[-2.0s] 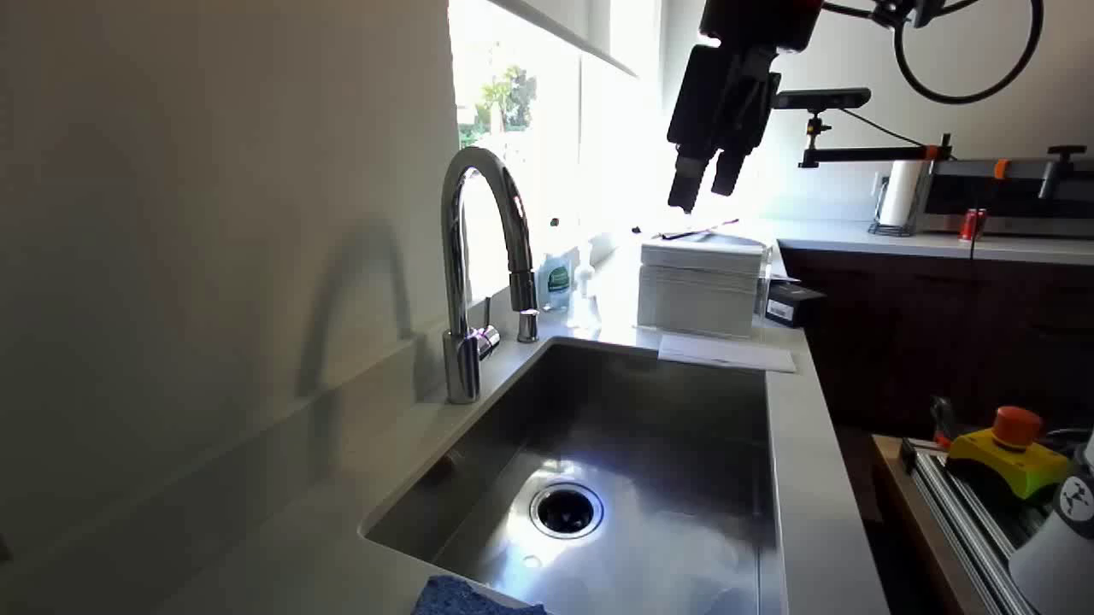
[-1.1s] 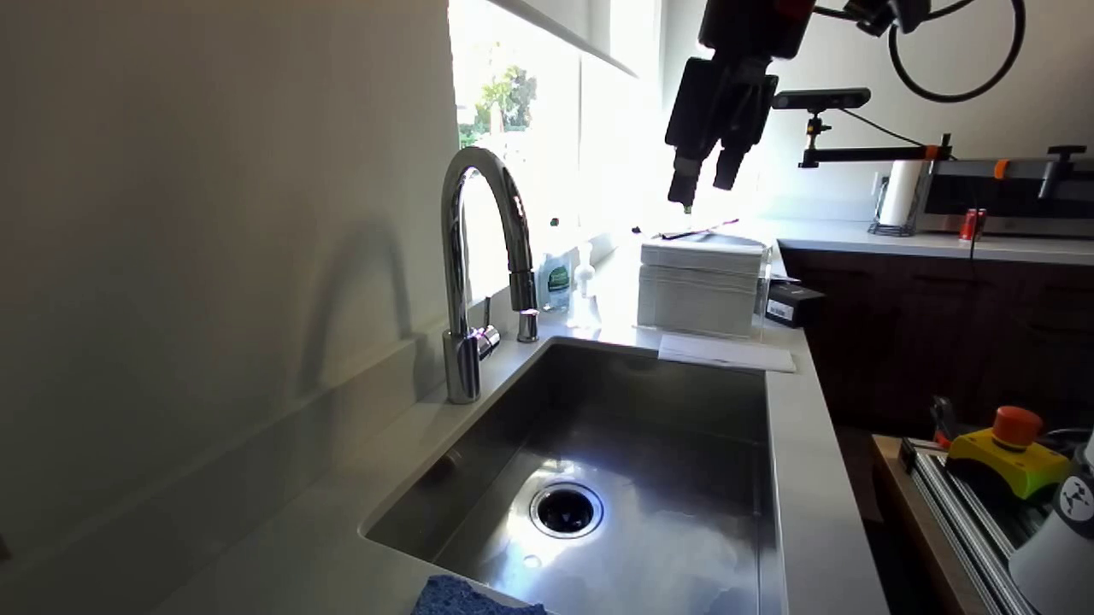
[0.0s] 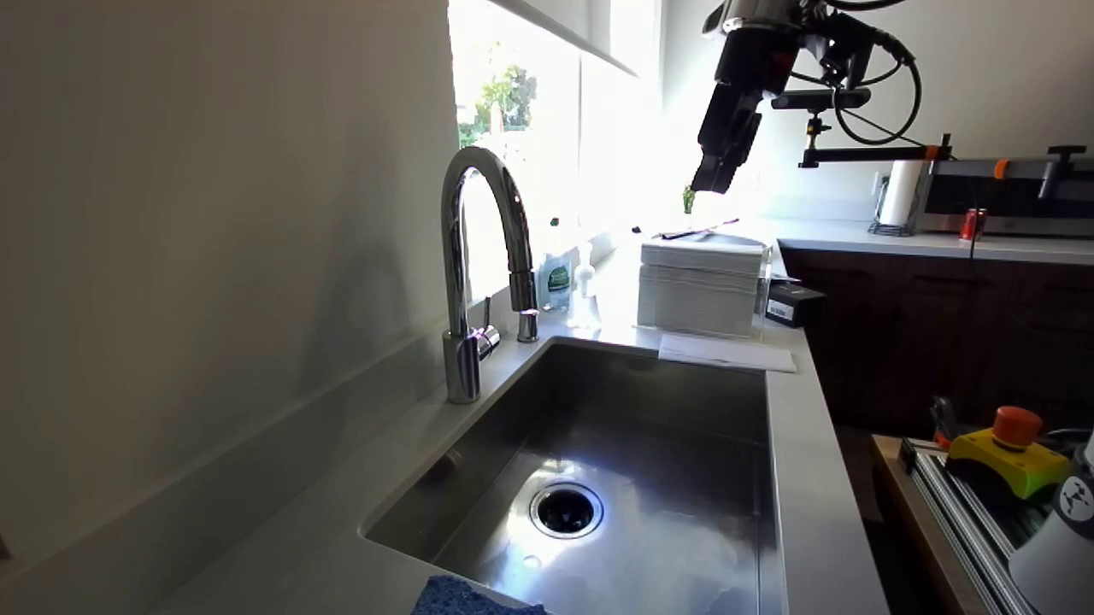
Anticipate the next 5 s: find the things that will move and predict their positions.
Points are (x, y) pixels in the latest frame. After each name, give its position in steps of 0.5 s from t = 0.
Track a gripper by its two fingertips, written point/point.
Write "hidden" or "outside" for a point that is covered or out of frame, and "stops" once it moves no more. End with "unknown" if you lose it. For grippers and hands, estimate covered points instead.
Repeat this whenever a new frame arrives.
folded white paper towel: (727, 352) (727, 352) (727, 352) (727, 352) (727, 352) (727, 352) (727, 352) (726, 352) (723, 352) (712, 350) (701, 349)
gripper: (717, 196)/(701, 194) (735, 223)/(723, 233) (745, 258)/(736, 272) (737, 278)/(728, 295) (737, 279)/(727, 296) (733, 298)/(727, 316) (726, 325)/(724, 333) (721, 338)/(721, 339) (709, 345)/(709, 345) (692, 346)/(692, 347) (677, 343)/(677, 343)

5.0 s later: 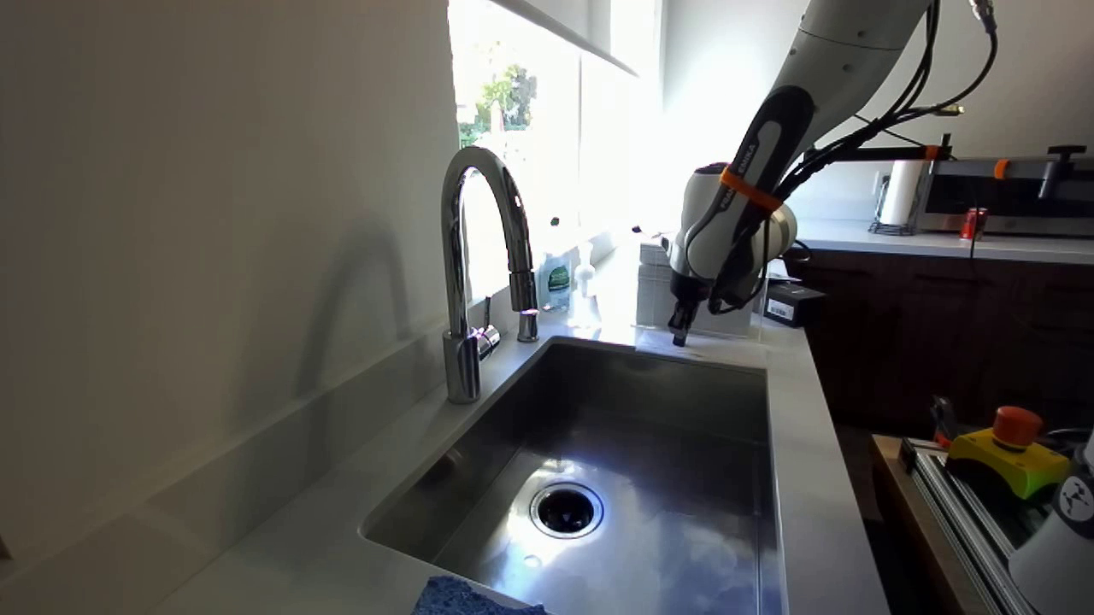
folded white paper towel: (701, 349) (688, 347) (679, 345) stops
gripper: (677, 343)/(677, 343) (664, 342)/(664, 342) (655, 339)/(655, 340) (648, 335)/(648, 335) (644, 327)/(644, 327) (644, 303)/(644, 303) (641, 286)/(641, 287) (639, 259)/(627, 265) (638, 245)/(613, 255) (638, 223)/(605, 233) (629, 229)/(594, 236)

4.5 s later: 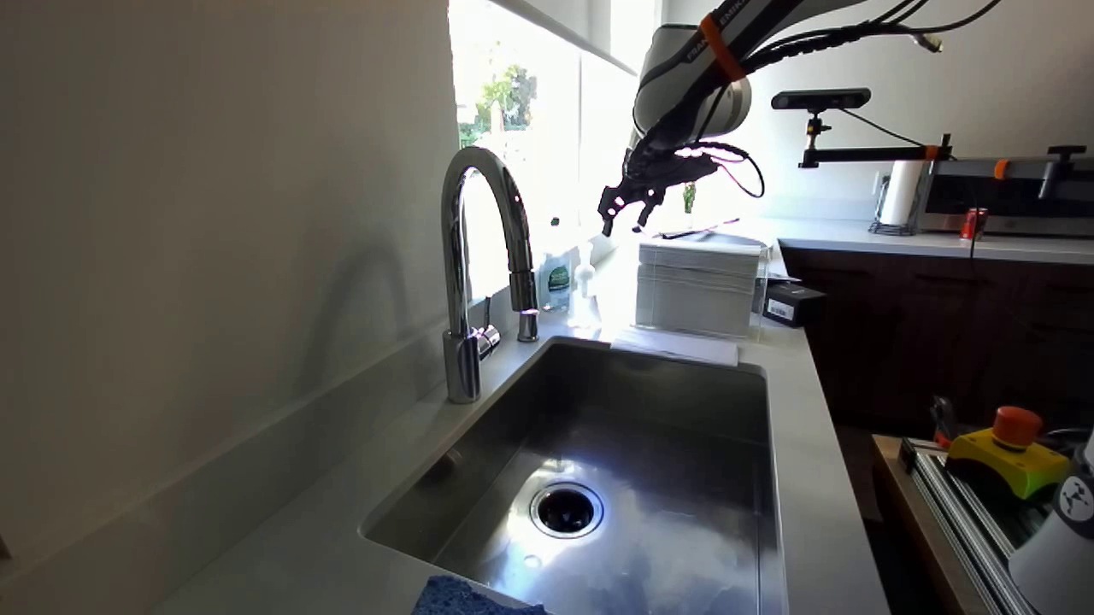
clear soap pump bottle: (585, 296) (585, 296) (585, 296) (585, 296) (585, 296) (585, 296) (584, 292) (588, 291) (597, 293) (606, 295) (612, 298)
gripper: (638, 224)/(606, 234) (630, 228)/(595, 235) (614, 237)/(580, 240) (598, 244)/(579, 245) (591, 246)/(579, 246) (590, 245)/(579, 246) (588, 244)/(577, 245) (588, 232)/(579, 233) (593, 231)/(585, 233) (603, 240)/(597, 243) (614, 245)/(609, 248)

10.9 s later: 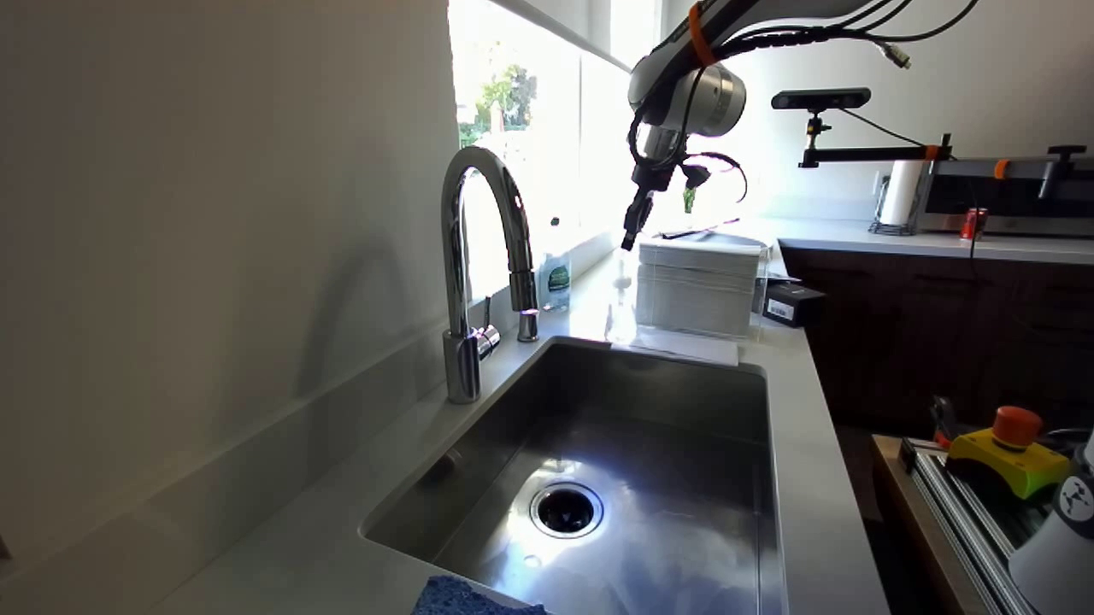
gripper: (626, 249)/(626, 249) (628, 252)/(628, 252) (628, 253)/(628, 253) (630, 254)/(628, 257) (637, 266)/(629, 276) (638, 271)/(626, 282) (631, 263)/(617, 273) (625, 241)/(609, 250) (624, 218)/(606, 226) (632, 201)/(612, 208) (640, 193)/(619, 199)

